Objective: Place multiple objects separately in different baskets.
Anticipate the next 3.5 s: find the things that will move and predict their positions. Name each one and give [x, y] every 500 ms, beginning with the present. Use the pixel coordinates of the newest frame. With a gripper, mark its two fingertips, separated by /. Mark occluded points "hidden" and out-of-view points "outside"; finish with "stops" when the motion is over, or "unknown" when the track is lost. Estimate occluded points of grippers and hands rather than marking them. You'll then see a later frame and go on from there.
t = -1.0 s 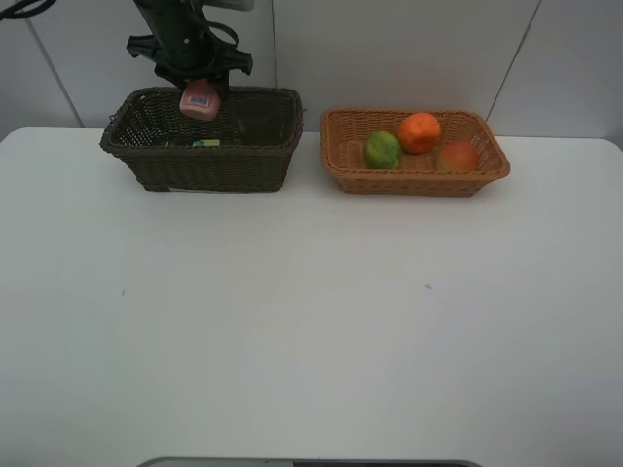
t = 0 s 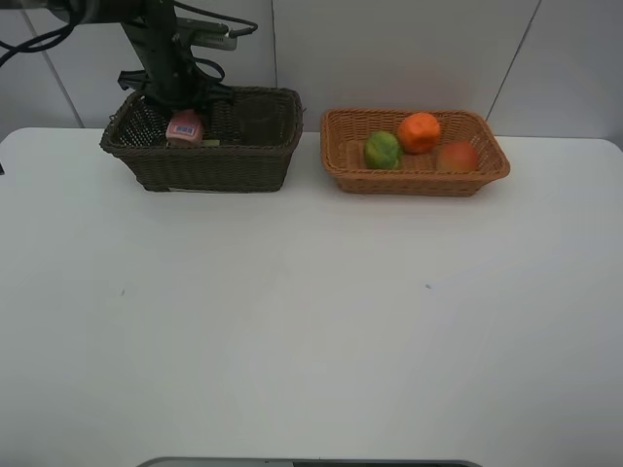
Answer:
pink bottle: [185, 126] [190, 128] [195, 131] stops
robot gripper: [166, 120]/[206, 124] [98, 94]/[155, 98] [29, 68]/[103, 72] outside outside outside outside outside

